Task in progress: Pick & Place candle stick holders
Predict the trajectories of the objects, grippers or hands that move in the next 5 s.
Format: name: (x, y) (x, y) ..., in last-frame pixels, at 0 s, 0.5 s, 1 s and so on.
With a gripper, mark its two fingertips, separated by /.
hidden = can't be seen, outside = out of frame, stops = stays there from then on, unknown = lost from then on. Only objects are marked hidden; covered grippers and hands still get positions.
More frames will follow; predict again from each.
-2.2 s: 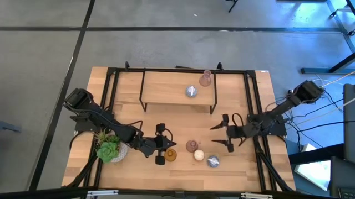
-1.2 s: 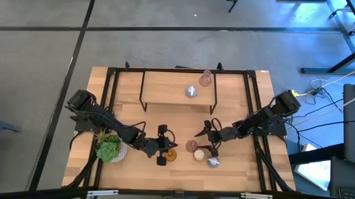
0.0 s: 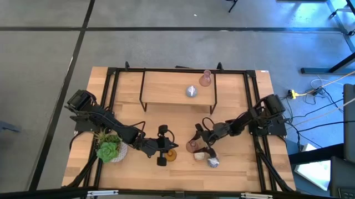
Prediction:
pink glass candlestick holder: (192, 146) (191, 144) (191, 143) (191, 143) (191, 142) (190, 140) (194, 139) (201, 120) (208, 101) (207, 94) (204, 95)
robot's right gripper: (193, 152)/(188, 143) (187, 148)/(184, 138) (186, 147)/(184, 138) (185, 147)/(183, 138) (184, 146)/(183, 139) (184, 145)/(183, 140) (187, 143)/(186, 139) (194, 123)/(194, 118) (200, 99)/(201, 94) (199, 92)/(201, 88) (196, 93)/(197, 89)

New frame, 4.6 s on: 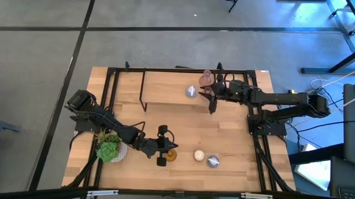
robot's left gripper: (178, 146)/(178, 146) (178, 146)/(178, 146) (178, 146)/(178, 146) (178, 146)/(178, 146) (178, 146)/(178, 146) (178, 129)/(178, 129) (180, 101)/(180, 101) (180, 94)/(180, 94) (186, 95)/(186, 95) (190, 89)/(190, 89) (190, 88)/(190, 88)
robot's right gripper: (198, 92)/(200, 88) (196, 93)/(197, 89) (197, 92)/(199, 87) (196, 94)/(199, 86) (195, 91)/(199, 81) (206, 102)/(205, 90) (214, 123)/(213, 114) (216, 112)/(216, 112) stops

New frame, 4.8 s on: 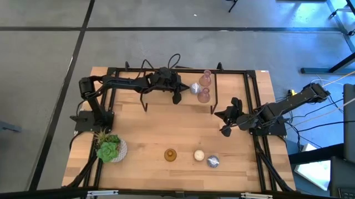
silver ball candle holder: (195, 88) (198, 88) (201, 87) (202, 87) (202, 87) (202, 87) (202, 87) (203, 87) stops
robot's left gripper: (189, 88)/(189, 88) (194, 89)/(194, 89) (196, 87)/(196, 87) (195, 85)/(195, 85) (197, 86)/(197, 86) (197, 85)/(197, 85) (197, 86)/(197, 86) (198, 87)/(198, 87) stops

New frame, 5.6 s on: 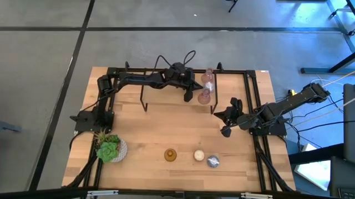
robot's left gripper: (203, 88)/(203, 88) (198, 93)/(198, 93) (197, 92)/(197, 92) (197, 99)/(197, 99) (200, 98)/(200, 98) (200, 98)/(200, 98) (199, 95)/(199, 95) (200, 96)/(200, 96) (200, 98)/(200, 98) stops

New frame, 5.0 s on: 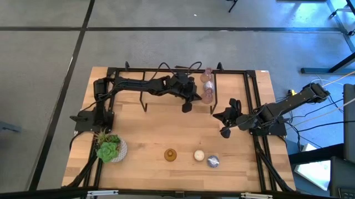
silver ball candle holder: (213, 161) (213, 161) (213, 161) (213, 161) (213, 161) (213, 161) (213, 161) (208, 160) (203, 158) (201, 157) (191, 163)
cream round candle: (199, 155) (199, 155) (199, 155) (199, 155) (199, 155) (199, 155) (199, 155) (195, 154) (191, 152) stops
robot's left gripper: (201, 99)/(201, 99) (193, 100)/(193, 100) (177, 136)/(177, 136) (169, 144)/(169, 144) (170, 144)/(170, 144) (172, 146)/(172, 146) (169, 169)/(169, 169) (171, 189)/(171, 189) (167, 192)/(167, 192) (167, 190)/(167, 190) (168, 186)/(168, 186)
robot's right gripper: (213, 116)/(213, 115) (213, 120)/(213, 119) (216, 148)/(216, 148) (225, 160)/(225, 160) (217, 159)/(215, 153) (224, 169)/(222, 158) (227, 175)/(227, 165) (219, 169)/(221, 163) (209, 163)/(210, 159) (209, 153)/(210, 149) (195, 165)/(195, 161)

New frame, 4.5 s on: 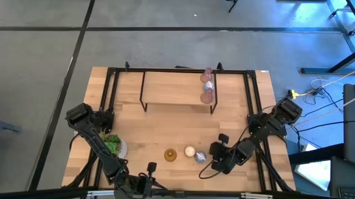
silver ball candle holder: (201, 157) (191, 163) (185, 166) (185, 169) (187, 173) (184, 171) (184, 171) (182, 172) (180, 172) (177, 172) (175, 173)
robot's left gripper: (167, 190)/(167, 190) (168, 186)/(168, 186) (167, 169)/(167, 169) (168, 175)/(168, 175) (169, 175)/(169, 175) (169, 175)/(169, 175) (170, 173)/(170, 175) (176, 168)/(176, 178) stops
robot's right gripper: (209, 153)/(210, 149) (195, 165)/(195, 161) (189, 167)/(190, 163) (183, 173)/(183, 169) (190, 176)/(190, 172) (185, 174)/(185, 170) (194, 186)/(192, 178) (192, 175)/(192, 167) (185, 175)/(185, 168) (183, 175)/(183, 168) (180, 175)/(180, 168)

